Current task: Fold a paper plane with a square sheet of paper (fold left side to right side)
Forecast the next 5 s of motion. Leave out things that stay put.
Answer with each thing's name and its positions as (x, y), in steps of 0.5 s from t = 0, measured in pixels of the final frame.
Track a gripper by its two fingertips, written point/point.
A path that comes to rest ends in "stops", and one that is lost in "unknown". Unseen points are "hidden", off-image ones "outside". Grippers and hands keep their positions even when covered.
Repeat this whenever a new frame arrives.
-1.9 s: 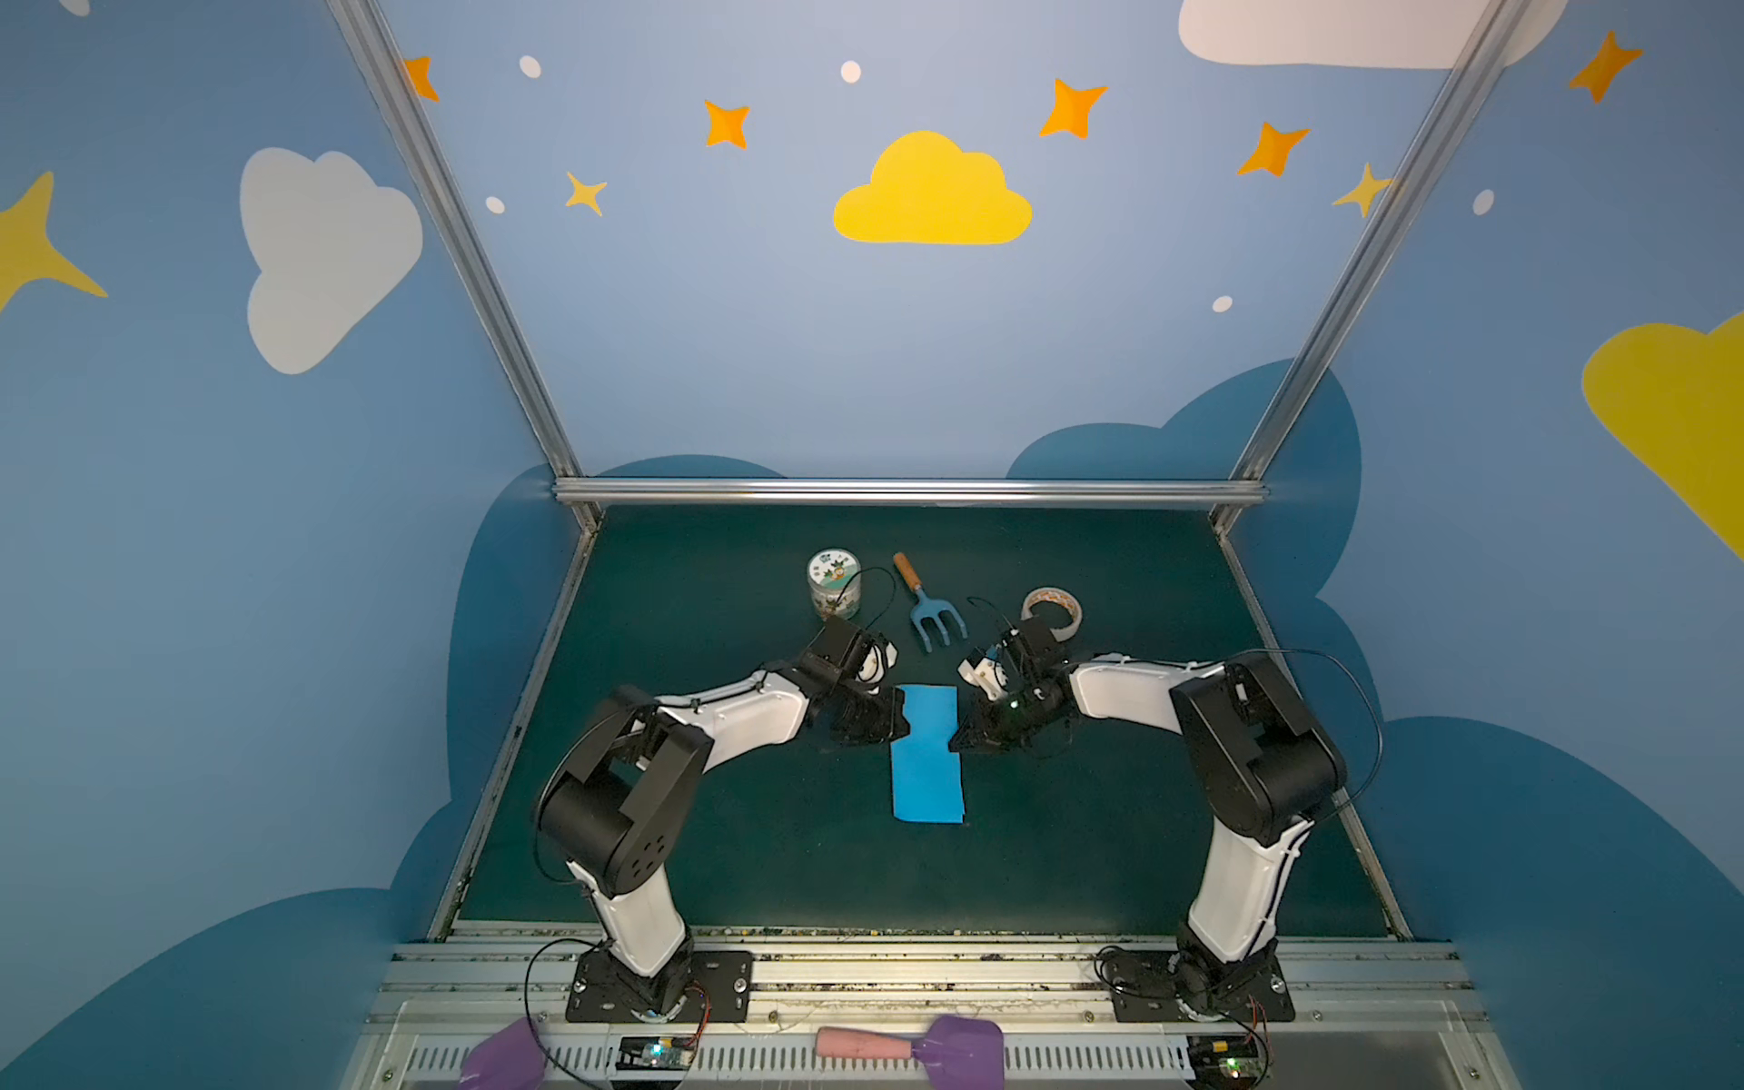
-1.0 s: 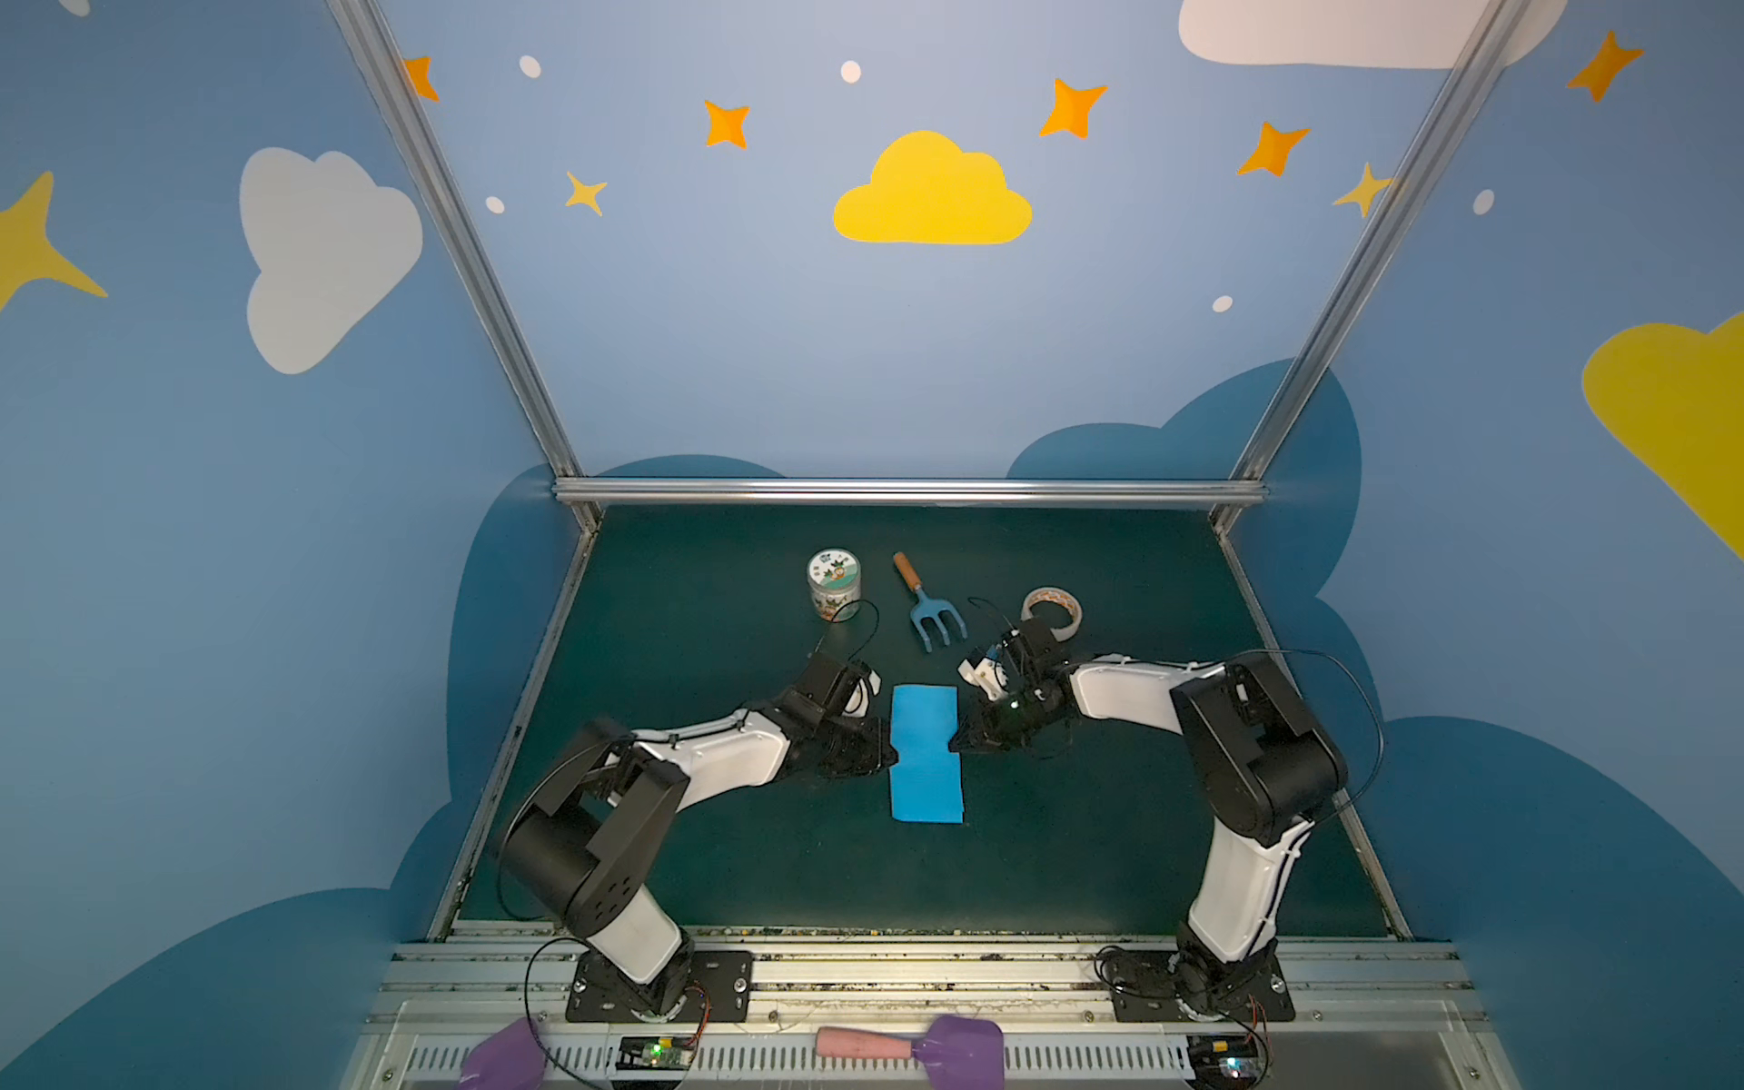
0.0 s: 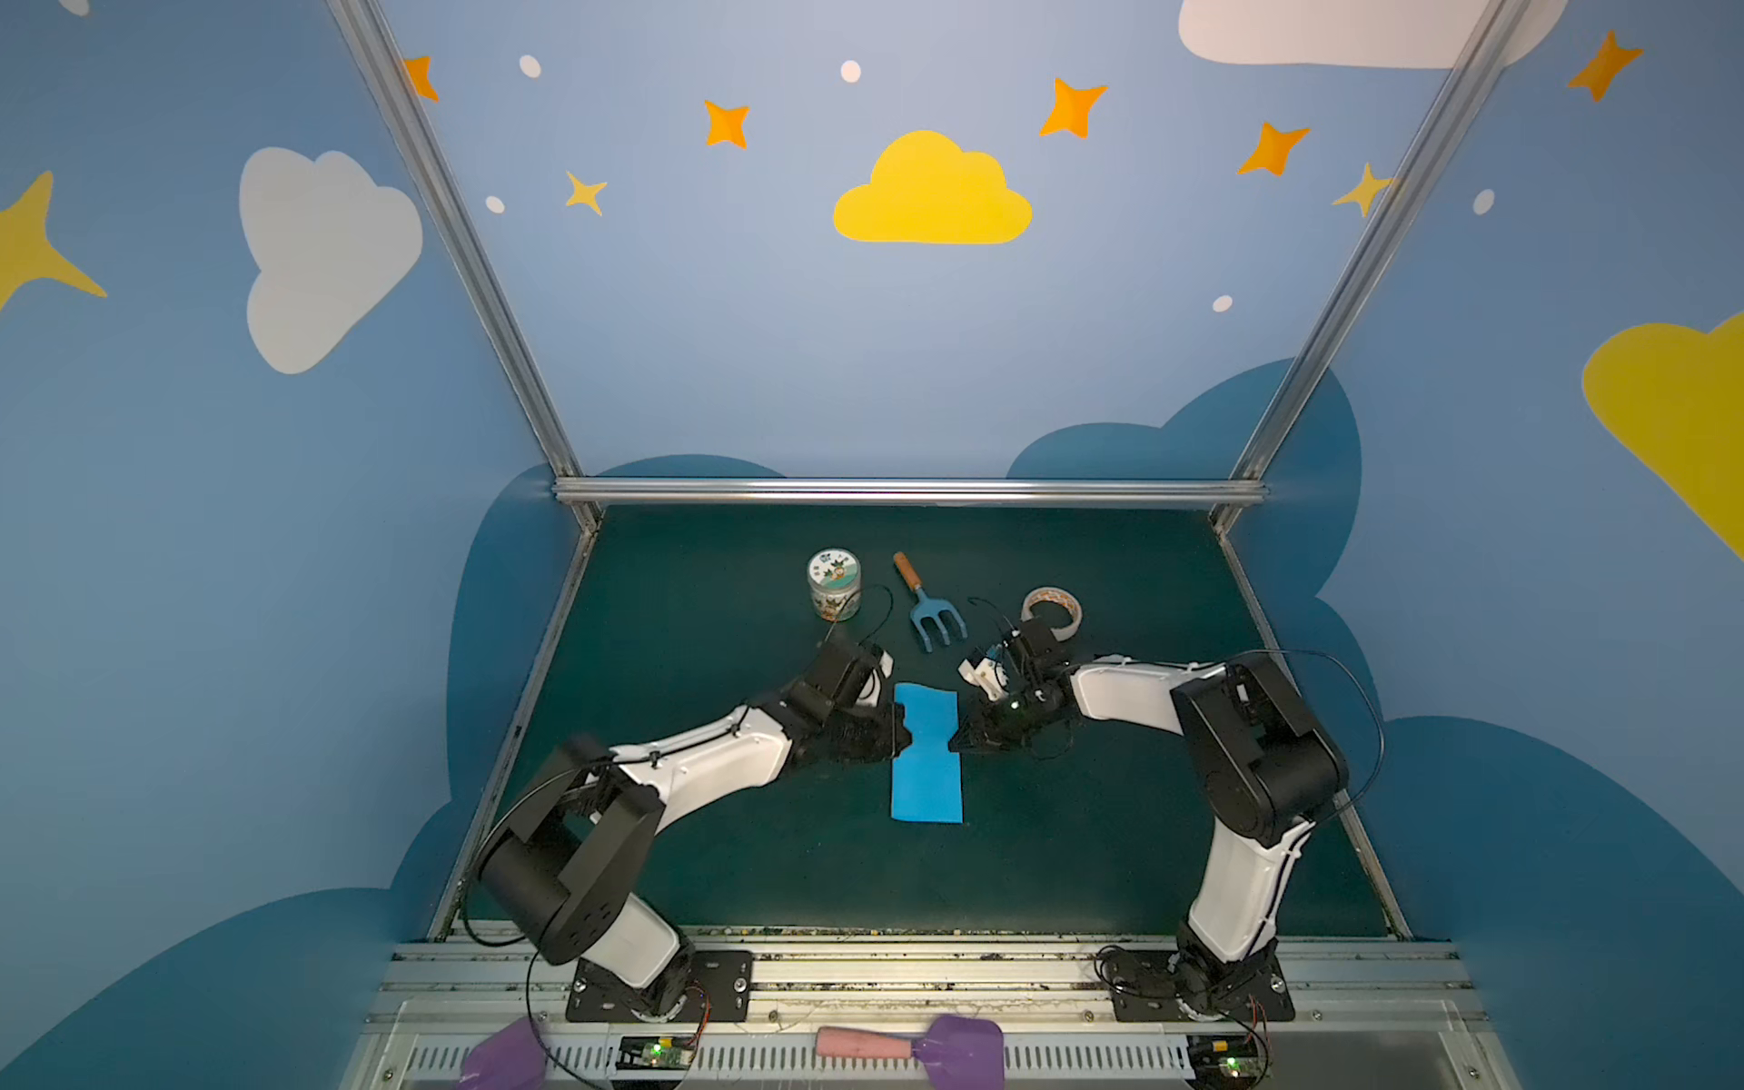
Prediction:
right gripper: (948, 741)/(951, 749) (948, 741)/(951, 749) (948, 741)/(951, 749) (940, 733)/(943, 741) (918, 719)/(921, 727) (893, 731)/(896, 739) (886, 736)/(888, 744) (889, 754)/(892, 762) (903, 781)/(906, 789) (917, 808)/(919, 817) (912, 778)/(915, 786)

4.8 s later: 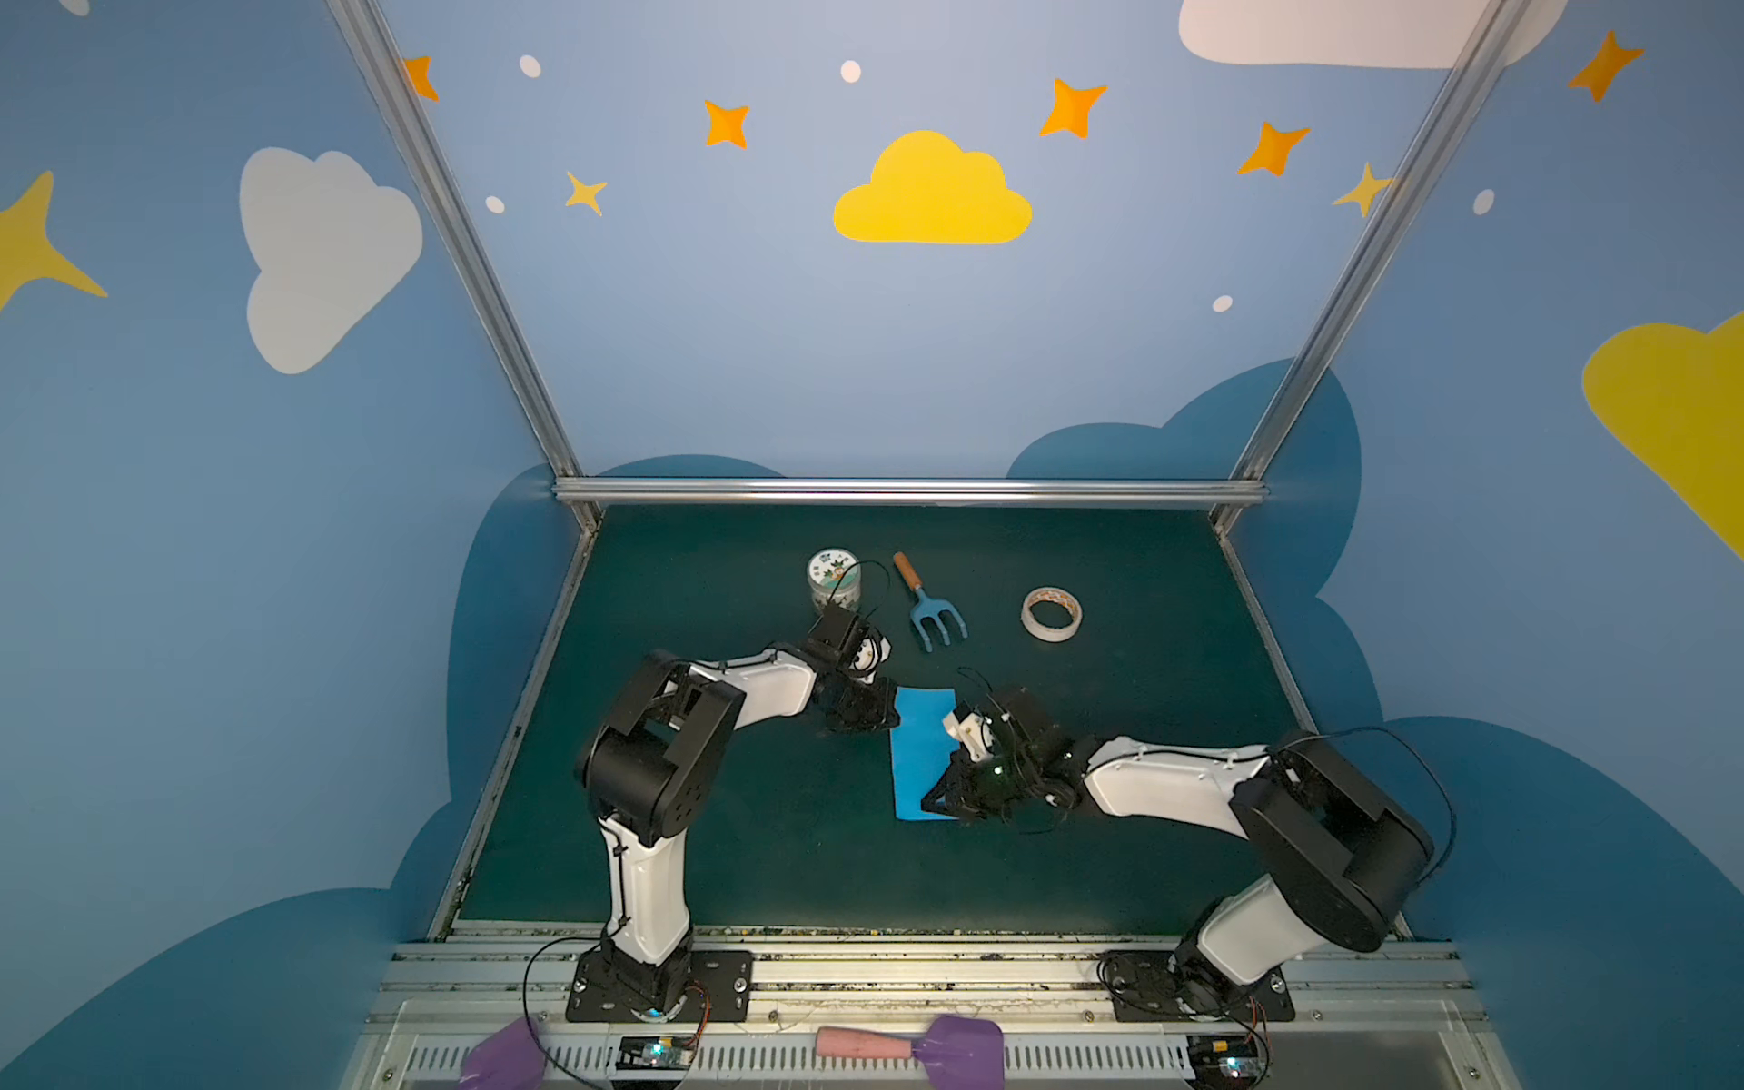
right gripper: (921, 801)/(924, 809) (899, 744)/(902, 752) (891, 749)/(894, 758) (891, 757)/(894, 765) (893, 771)/(896, 779) (903, 790)/(906, 798) (926, 817)/(928, 826) (937, 806)/(940, 814) (912, 763)/(915, 771) stops

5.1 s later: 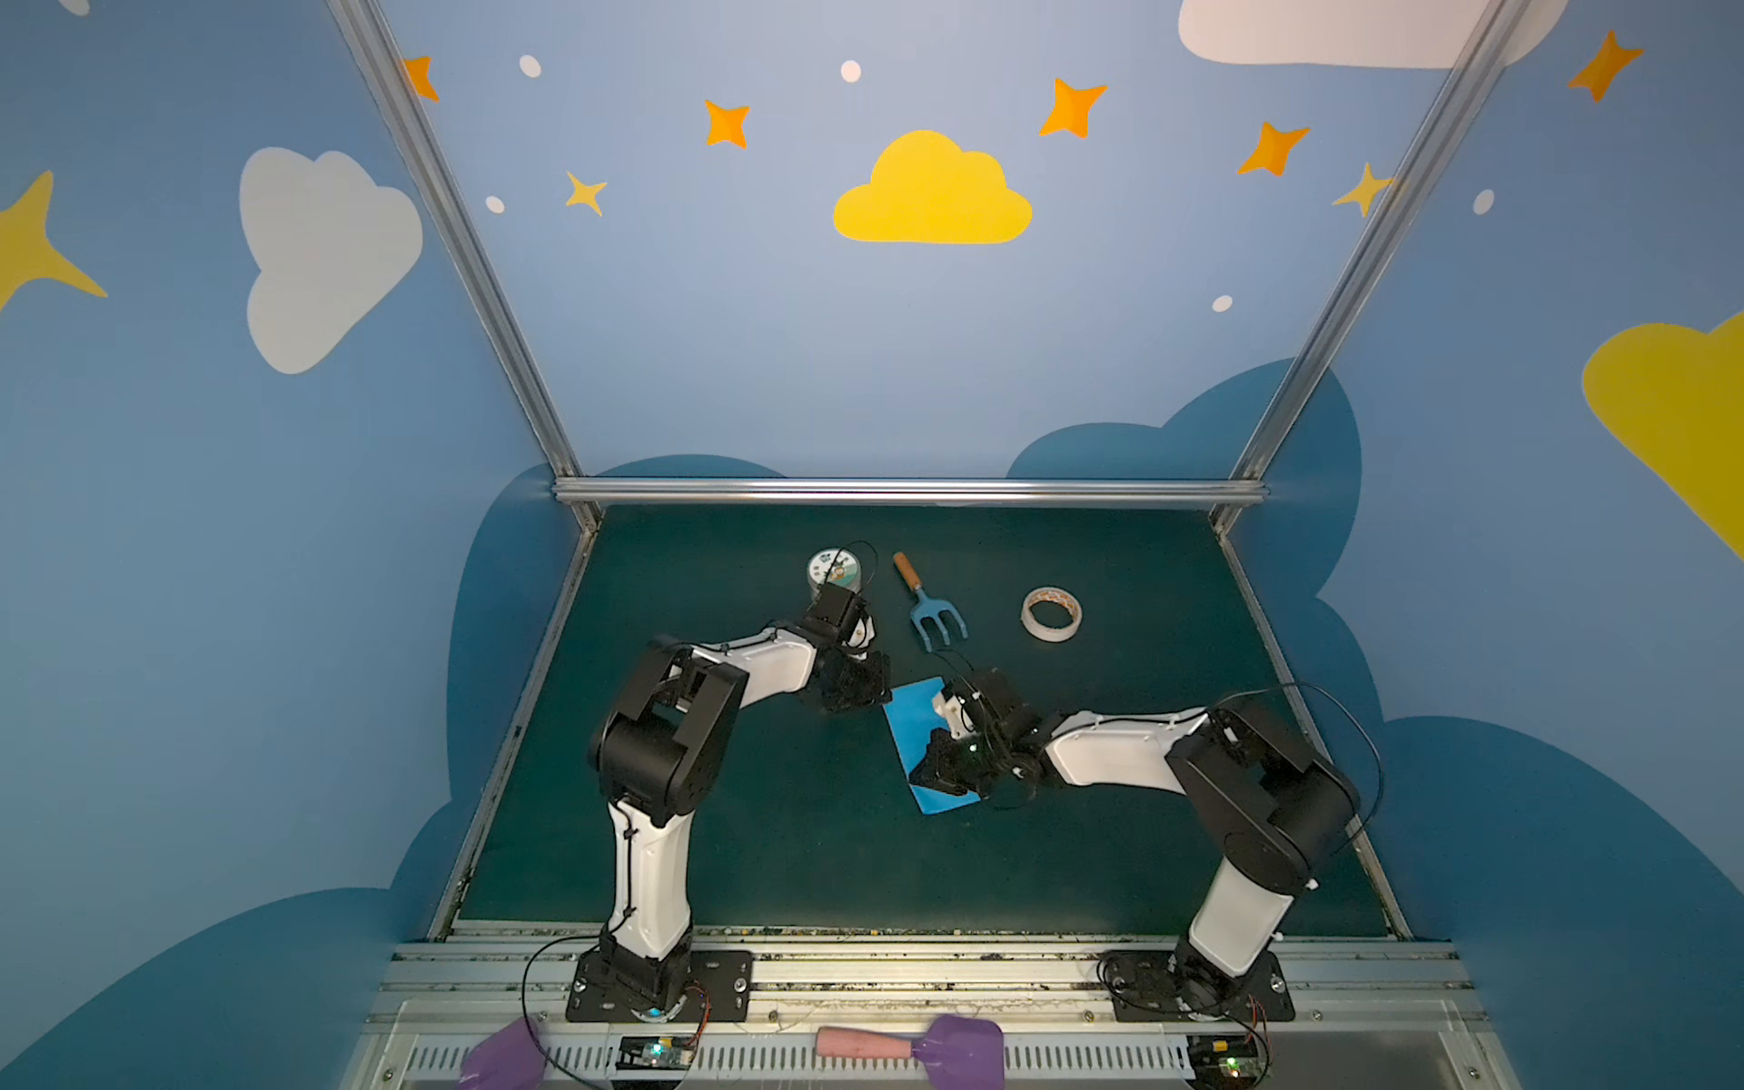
left gripper: (891, 700)/(891, 692) (866, 692)/(866, 684) (909, 741)/(909, 733) (907, 749)/(907, 741) (907, 749)/(907, 741) (907, 749)/(907, 741) (907, 749)/(907, 741) (901, 743)/(901, 735) (881, 720)/(881, 712) (884, 716)/(884, 708) (906, 751)/(906, 743)
right gripper: (910, 777)/(913, 785) (910, 777)/(913, 785) (910, 777)/(913, 785) (911, 780)/(913, 788) (914, 793)/(917, 801) (929, 828)/(932, 837) (930, 803)/(932, 811) (916, 786)/(918, 794) stops

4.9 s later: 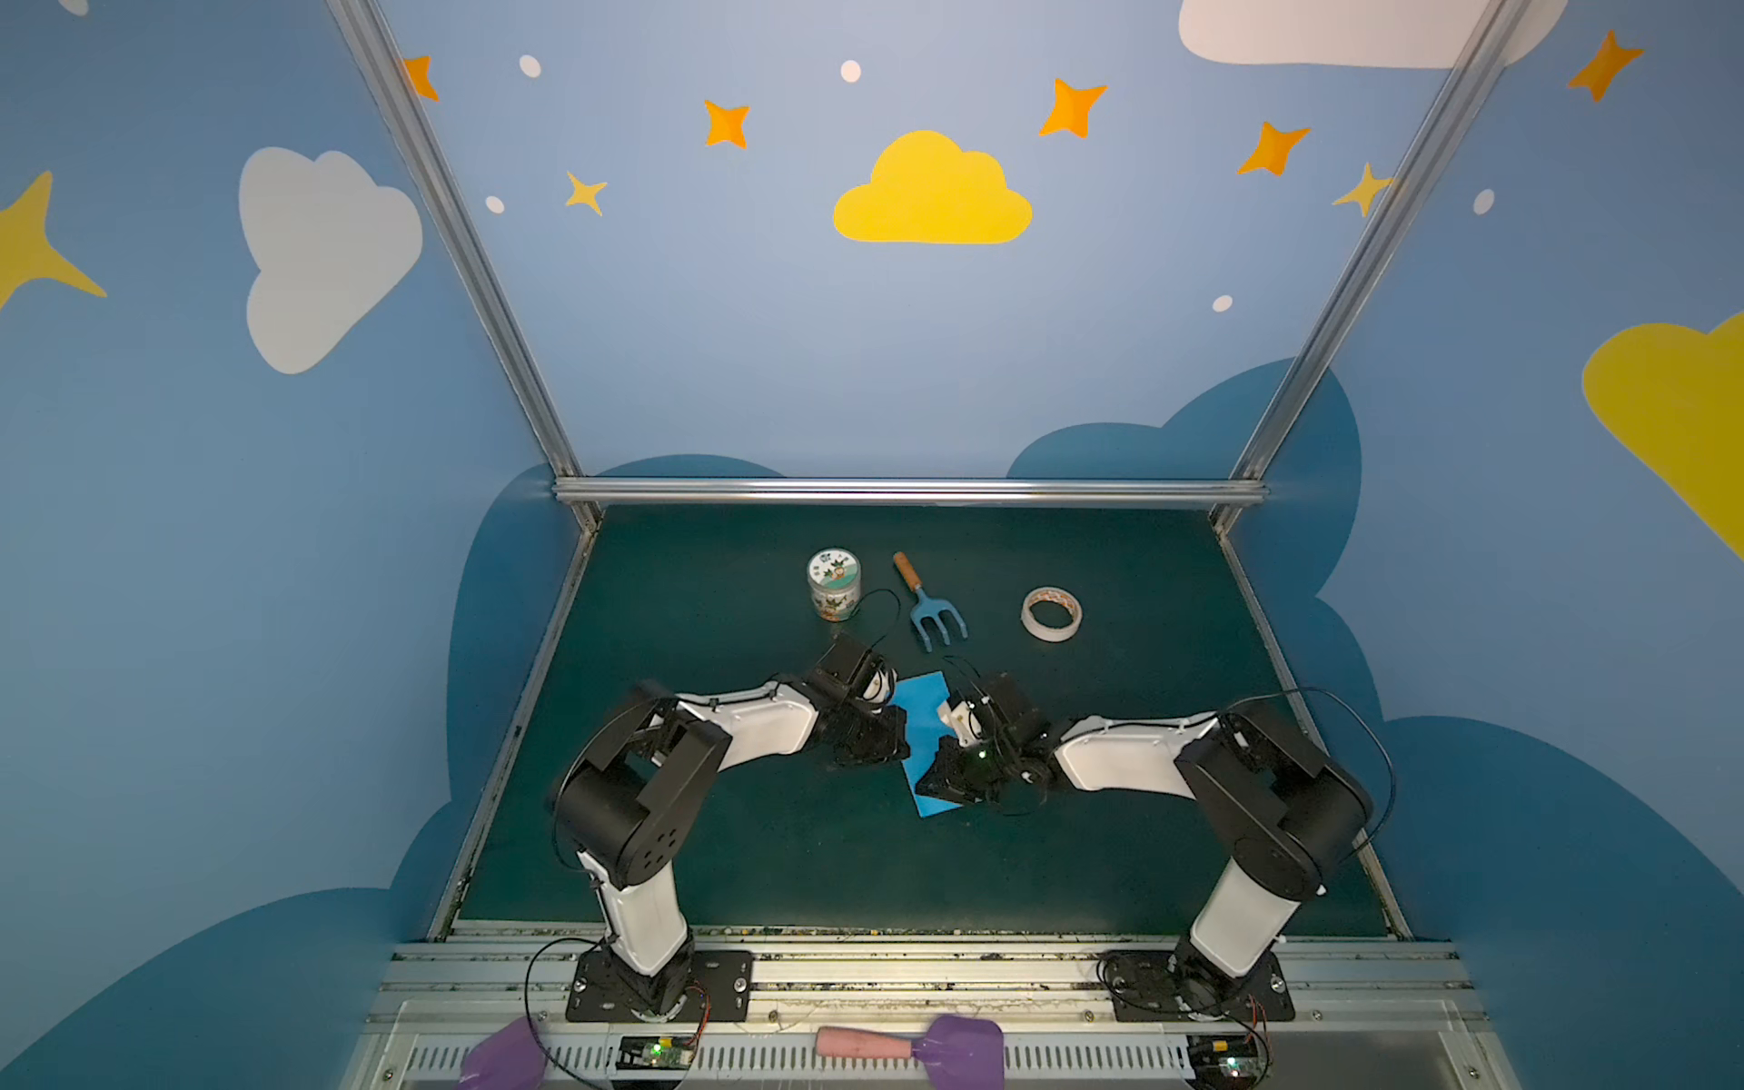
left gripper: (907, 755)/(907, 747) (902, 741)/(902, 733) (894, 714)/(894, 706) (880, 690)/(880, 682) (886, 709)/(886, 701) (911, 729)/(911, 721) (916, 708)/(916, 700) (921, 687)/(921, 679) (907, 701)/(907, 693) (905, 703)/(905, 695) (912, 717)/(912, 709)
right gripper: (916, 788)/(918, 796) (916, 788)/(918, 796) (916, 788)/(918, 796) (916, 788)/(918, 796) (916, 788)/(918, 796) (923, 787)/(927, 796) (962, 772)/(972, 785) (1000, 758)/(1016, 774) (976, 777)/(995, 791) stops

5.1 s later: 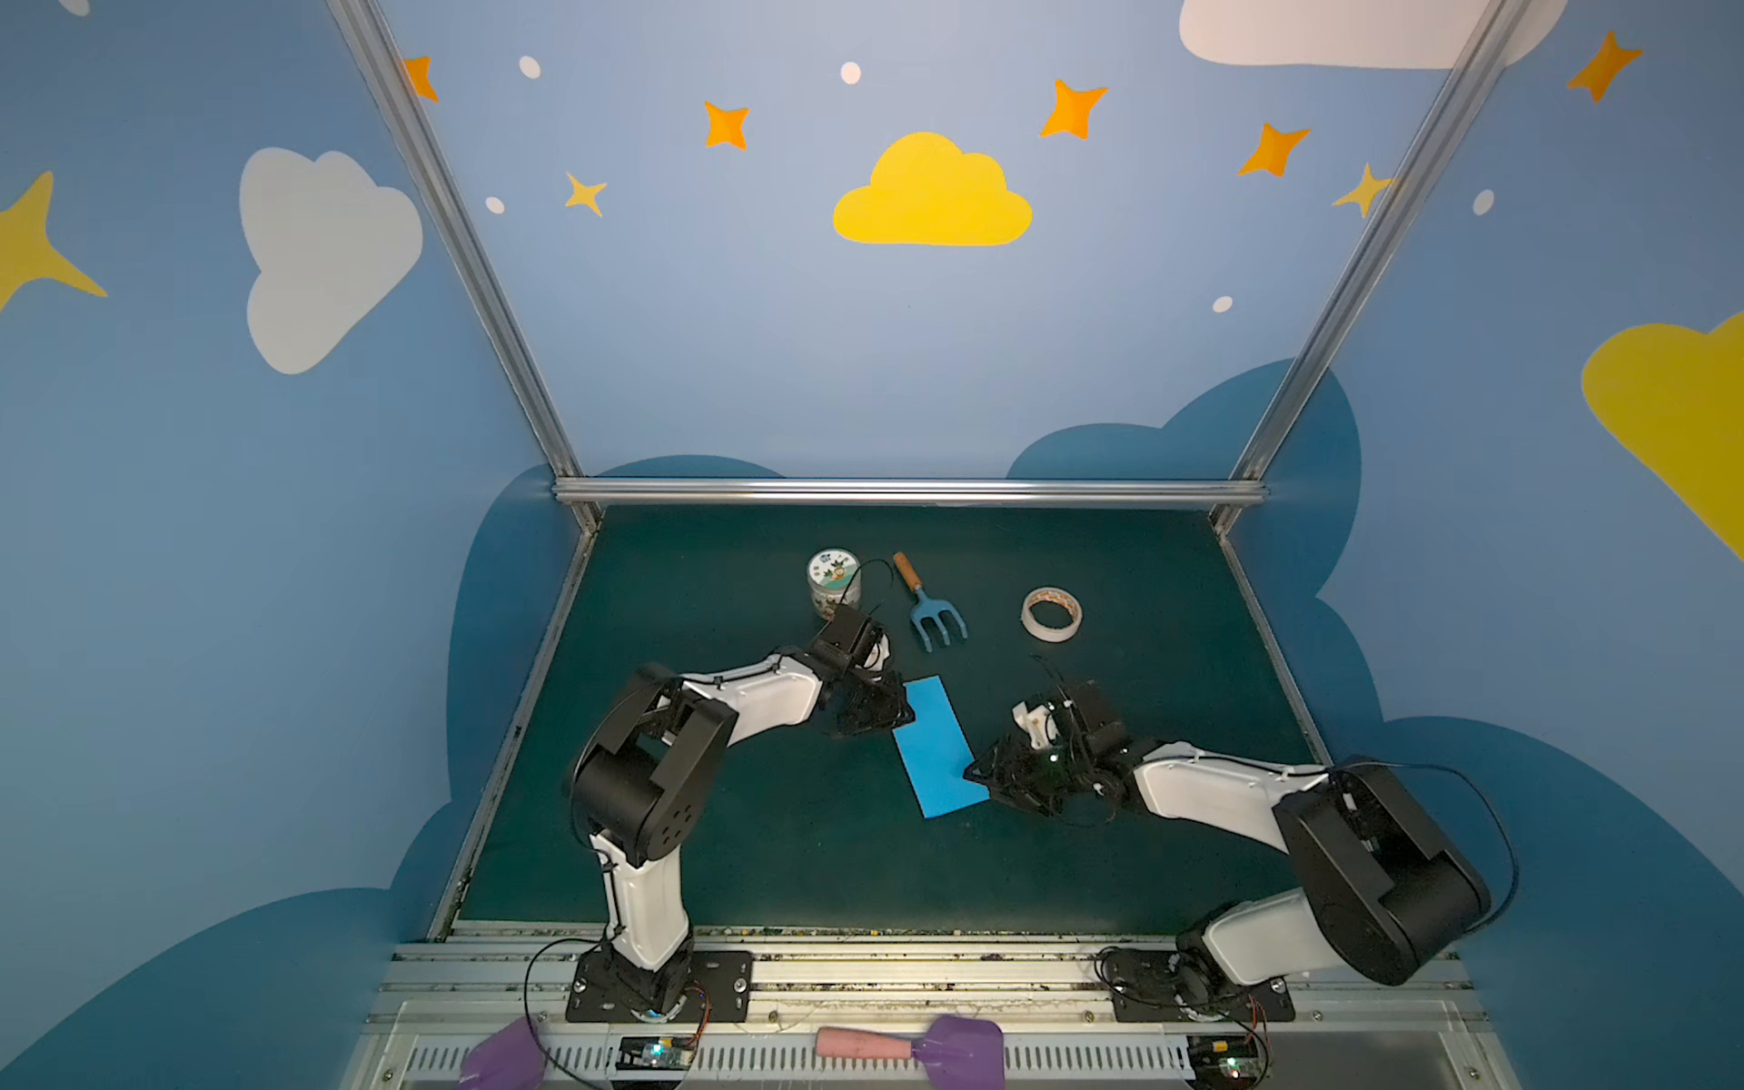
right gripper: (962, 774)/(986, 793) (963, 775)/(987, 793) (967, 776)/(989, 793) (970, 779)/(989, 793) (978, 784)/(984, 793) (983, 792)/(986, 801) (979, 795)/(982, 803) (962, 780)/(965, 788) (937, 754)/(940, 763) (923, 749)/(926, 756) (917, 751)/(920, 756)

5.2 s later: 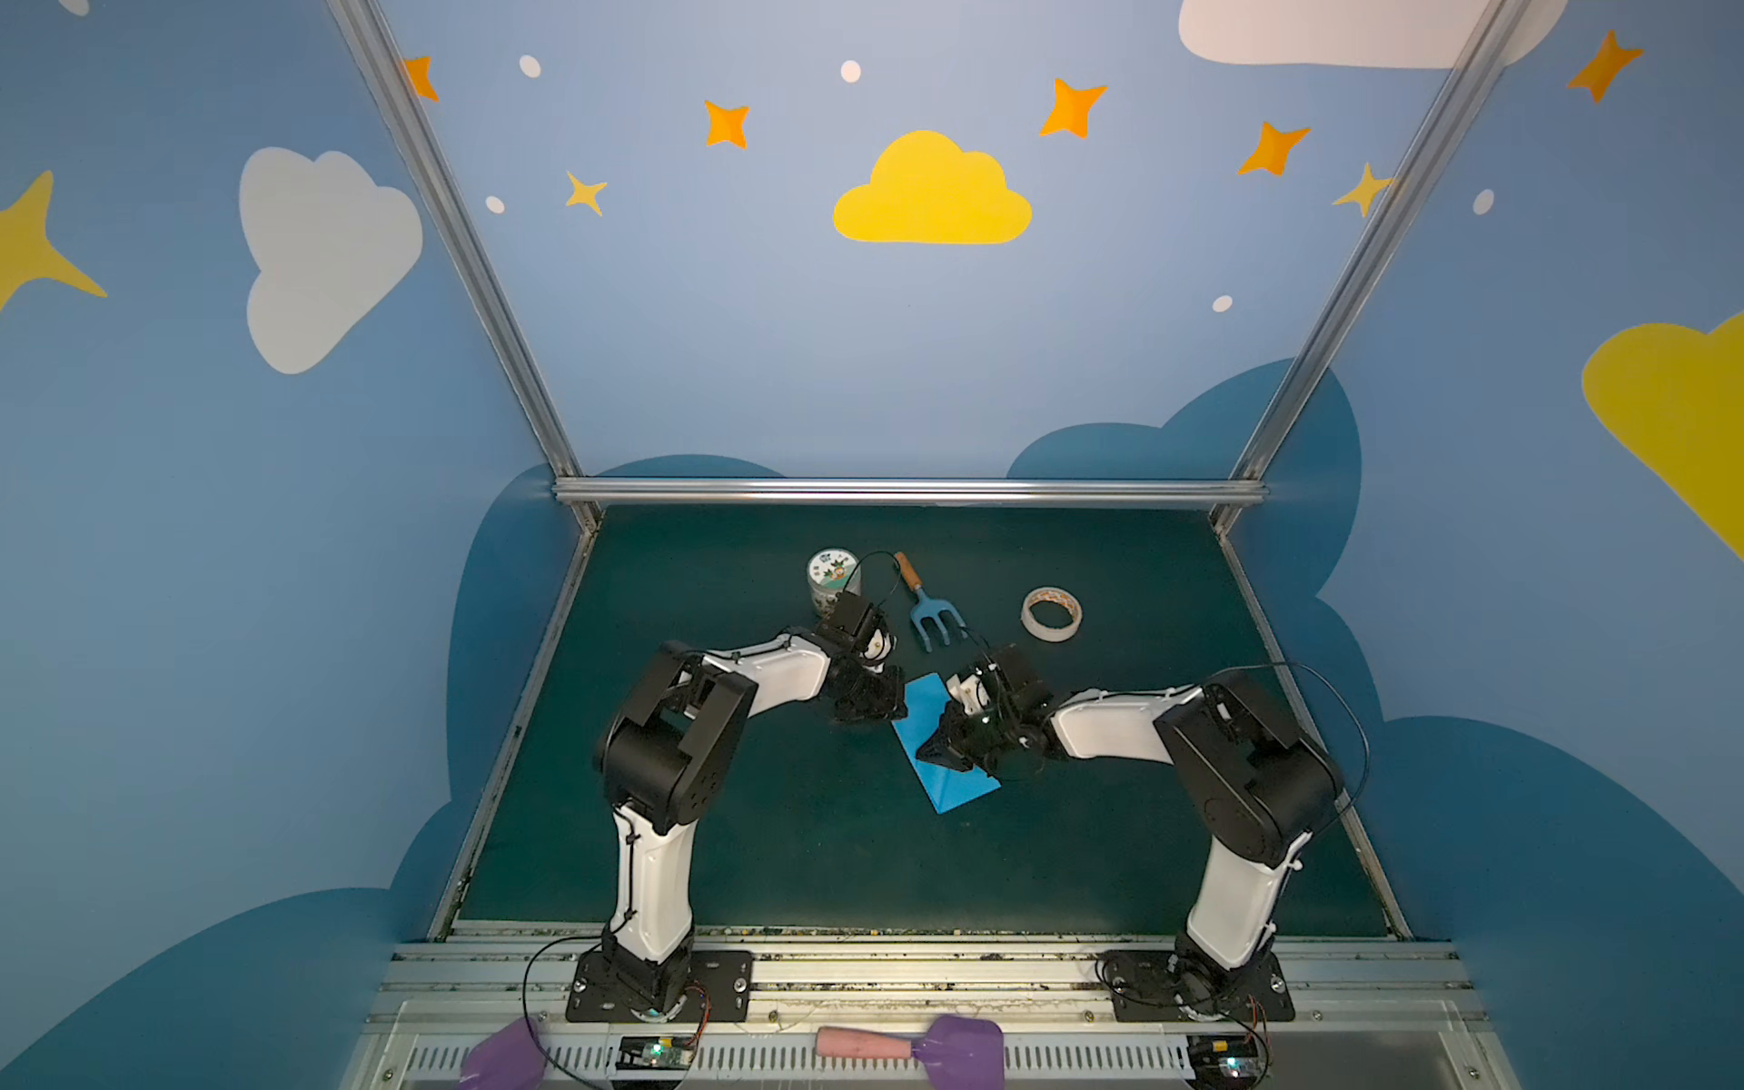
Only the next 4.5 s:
left gripper: (905, 714)/(905, 706) (907, 717)/(907, 708) (904, 702)/(904, 694) (927, 753)/(929, 744) (945, 794)/(948, 785) stops
right gripper: (916, 752)/(918, 758) (913, 752)/(916, 758) (913, 752)/(916, 758) (913, 752)/(916, 758) (913, 752)/(916, 758) (915, 751)/(918, 758) (925, 746)/(934, 755) (951, 738)/(971, 754) (939, 769)/(961, 783) (939, 766)/(961, 782)

